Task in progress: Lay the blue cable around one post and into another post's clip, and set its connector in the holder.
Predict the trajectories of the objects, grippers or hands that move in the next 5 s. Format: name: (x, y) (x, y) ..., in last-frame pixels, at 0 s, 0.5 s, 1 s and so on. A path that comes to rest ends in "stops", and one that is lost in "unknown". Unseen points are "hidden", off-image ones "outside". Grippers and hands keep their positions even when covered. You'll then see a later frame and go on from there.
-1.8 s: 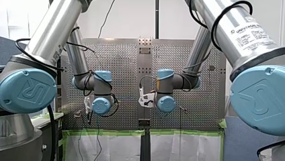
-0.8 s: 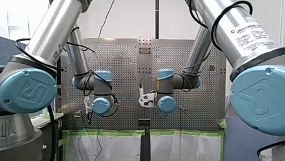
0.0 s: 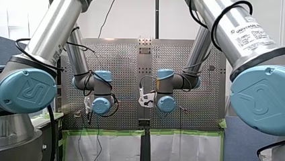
blue cable with connector: (102, 115) (102, 115) (102, 115) (103, 113) (105, 109) (106, 105) (103, 98) (98, 90) (92, 81) (87, 74) (83, 69)
robot's left gripper: (112, 98) (112, 98) (112, 97) (115, 97) (116, 92) (119, 78) (113, 75) (105, 64) (95, 50) (88, 41) (85, 34)
robot's right gripper: (154, 95) (154, 95) (153, 97) (152, 107) (152, 101) (154, 86) (151, 68) (144, 60) (140, 52) (134, 51) (131, 44)

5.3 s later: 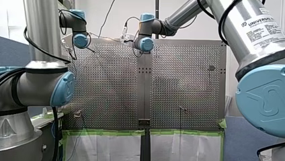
blue cable with connector: (82, 66) (80, 66) (80, 66) (81, 70) (83, 73) (85, 75) (88, 77) (90, 78) (95, 77) (101, 75) (109, 75)
robot's left gripper: (80, 34) (71, 31) (72, 35) (76, 45) (78, 53) (83, 59) (85, 60) (84, 61) (86, 64) stops
robot's right gripper: (130, 41) (129, 45) (131, 42) (133, 45) (134, 49) (135, 59) (138, 67) (147, 74) (158, 81) (170, 87) (184, 97)

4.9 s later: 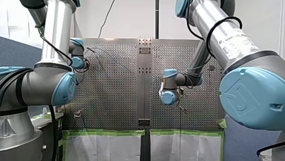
blue cable with connector: (107, 75) (115, 77) (120, 80) (122, 82) (124, 83) (124, 85) (123, 87) (122, 89) (120, 92) (120, 94) (119, 95)
robot's right gripper: (180, 93) (196, 113) (209, 130) (218, 136) (226, 136) (225, 137) (217, 122) (209, 121) (202, 115) stops

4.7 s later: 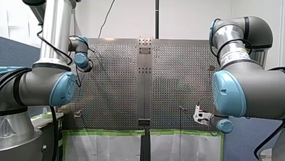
robot's left gripper: (88, 69) (87, 69) (84, 62) (77, 56) (76, 37) (82, 39) (83, 42) (86, 41) (91, 42) (99, 44) (106, 55)
robot's right gripper: (201, 115) (200, 115) (199, 115) (199, 115) (199, 115) (199, 115) (199, 115) (198, 115) (194, 108) (195, 105) (195, 106)

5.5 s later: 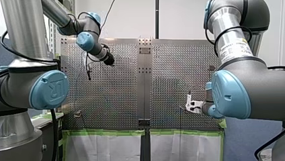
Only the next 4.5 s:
robot's left gripper: (113, 62) (120, 69) (127, 76) (141, 73) (161, 73) (179, 72) (174, 83) (166, 96) (167, 113) (167, 129)

